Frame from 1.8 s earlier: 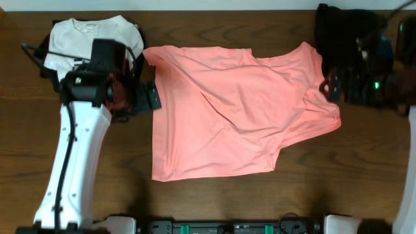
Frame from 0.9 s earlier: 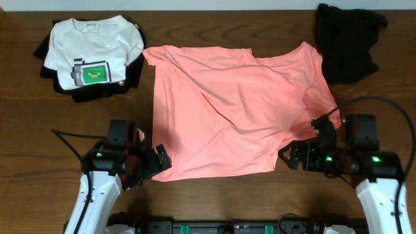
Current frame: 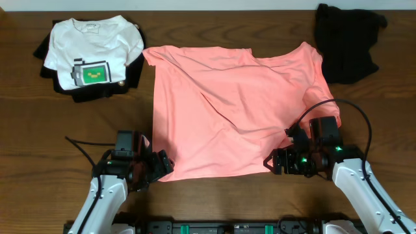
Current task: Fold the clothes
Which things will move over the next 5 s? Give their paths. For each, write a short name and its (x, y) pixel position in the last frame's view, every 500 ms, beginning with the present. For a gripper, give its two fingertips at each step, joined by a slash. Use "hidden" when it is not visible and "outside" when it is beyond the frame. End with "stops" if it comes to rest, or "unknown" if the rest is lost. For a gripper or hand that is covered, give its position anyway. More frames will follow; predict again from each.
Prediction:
pink t-shirt: (235, 109) (235, 109) (235, 109) (235, 109) (236, 110) (238, 113) (241, 115) stops
robot's left gripper: (152, 175)/(173, 165) (149, 174)/(169, 164) (155, 171)/(165, 166) (160, 169)/(161, 168) (162, 168)/(163, 167) (161, 162)/(162, 162) (160, 176)/(166, 173) (165, 190)/(181, 187) (170, 187)/(187, 185) (175, 195)/(191, 193) (187, 192)/(196, 191)
robot's right gripper: (264, 163)/(286, 164) (263, 161)/(284, 160) (253, 161)/(273, 158) (257, 163)/(264, 163) (270, 170)/(270, 170) (283, 168)/(283, 168) (284, 163)/(284, 163) stops

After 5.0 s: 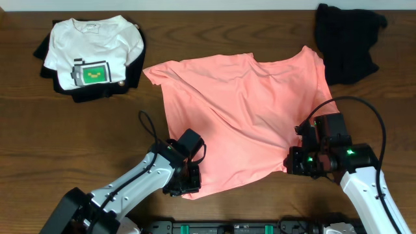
robot's left gripper: (187, 192)/(196, 191) (187, 199)/(196, 199) (187, 199)/(195, 199) (191, 199)/(191, 199) (187, 167)/(187, 167) (166, 152)/(167, 151) (167, 152)/(168, 152) (189, 161)/(206, 172) (191, 176)/(207, 185) (205, 179)/(218, 189) (203, 183)/(212, 191)
robot's right gripper: (285, 163)/(285, 163) (285, 163)/(285, 163) (285, 163)/(285, 163) (285, 161)/(285, 161) (289, 153)/(289, 153) (296, 159)/(296, 159) (298, 155)/(298, 155) stops

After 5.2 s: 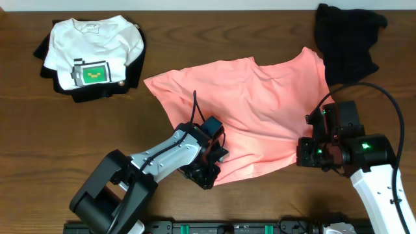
robot's left gripper: (205, 183)/(211, 188) (210, 182)/(211, 183) (211, 166)/(212, 166) (190, 143)/(190, 143) (181, 138)/(182, 138) (177, 136)/(178, 136) (178, 138)/(179, 138) (177, 146)/(178, 146) (168, 143)/(189, 145) (162, 111)/(193, 112) (146, 88)/(177, 85)
robot's right gripper: (299, 153)/(299, 153) (299, 153)/(299, 153) (298, 150)/(298, 150) (298, 150)/(298, 150) (307, 160)/(307, 160) (296, 120)/(296, 120) (282, 113)/(282, 113) (281, 107)/(281, 107) (273, 106)/(291, 105) (271, 78)/(294, 73) (260, 51)/(283, 41)

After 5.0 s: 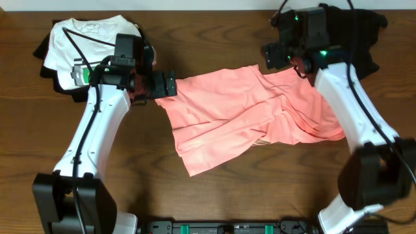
robot's left gripper: (146, 89)/(177, 86) (150, 104)/(178, 100) (140, 98)/(167, 92) (141, 95)/(168, 89) (146, 98)/(171, 92) (150, 92)/(168, 88) (159, 85)/(161, 85) (160, 77)/(160, 77) (155, 70)/(156, 70) (166, 93)/(167, 93) (172, 116)/(173, 116)
robot's right gripper: (261, 51)/(285, 41) (249, 64)/(267, 56) (243, 78)/(257, 73) (246, 73)/(252, 70) (247, 72)/(250, 71) (247, 72)/(250, 71) (249, 71)/(249, 71) (253, 56)/(253, 56) (263, 66)/(263, 66) (269, 75)/(269, 75) (283, 90)/(283, 90)

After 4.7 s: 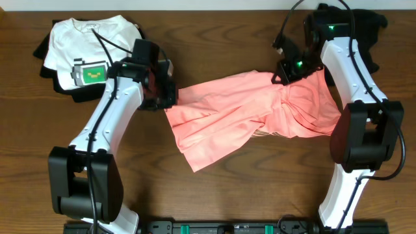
pink t-shirt: (252, 112) (254, 115) (255, 116) (256, 116) (256, 116) (256, 116) (256, 116) (256, 116) (255, 116) (242, 115) (234, 113)
robot's left gripper: (174, 103)/(174, 103) (171, 120)/(172, 120) (166, 135)/(175, 136) (166, 128)/(179, 128) (176, 125)/(188, 125) (173, 136)/(183, 133) (177, 138)/(186, 135) (179, 136)/(191, 132) (189, 137)/(190, 137) (164, 128)/(165, 128) (154, 118)/(154, 118)
robot's right gripper: (274, 83)/(274, 83) (288, 91)/(288, 91) (284, 106)/(293, 105) (283, 100)/(297, 98) (278, 83)/(294, 80) (268, 85)/(285, 82) (268, 87)/(285, 83) (266, 86)/(283, 83) (266, 87)/(283, 83) (266, 79)/(283, 75) (267, 76)/(286, 72)

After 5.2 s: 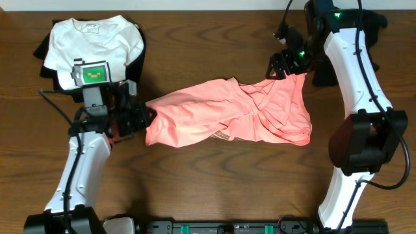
pink t-shirt: (234, 112) (248, 110) (260, 109) (266, 108) (265, 108) (265, 108) (265, 108) (265, 108) (265, 108) (267, 103) (267, 104)
robot's left gripper: (157, 111)/(157, 111) (193, 98)/(194, 98) (229, 105)/(229, 106) (228, 99)/(248, 108) (208, 81)/(236, 90) (138, 73)/(170, 70) (117, 82)/(147, 73) (118, 84)/(148, 75) (118, 85)/(148, 75) (118, 85)/(148, 75) (122, 88)/(151, 77)
robot's right gripper: (267, 76)/(286, 72) (267, 79)/(287, 75) (267, 80)/(287, 76) (267, 80)/(287, 76) (265, 73)/(284, 68) (225, 83)/(242, 69) (204, 98)/(223, 91) (213, 96)/(229, 92) (231, 88)/(231, 88) (256, 70)/(266, 68) (246, 71)/(273, 66)

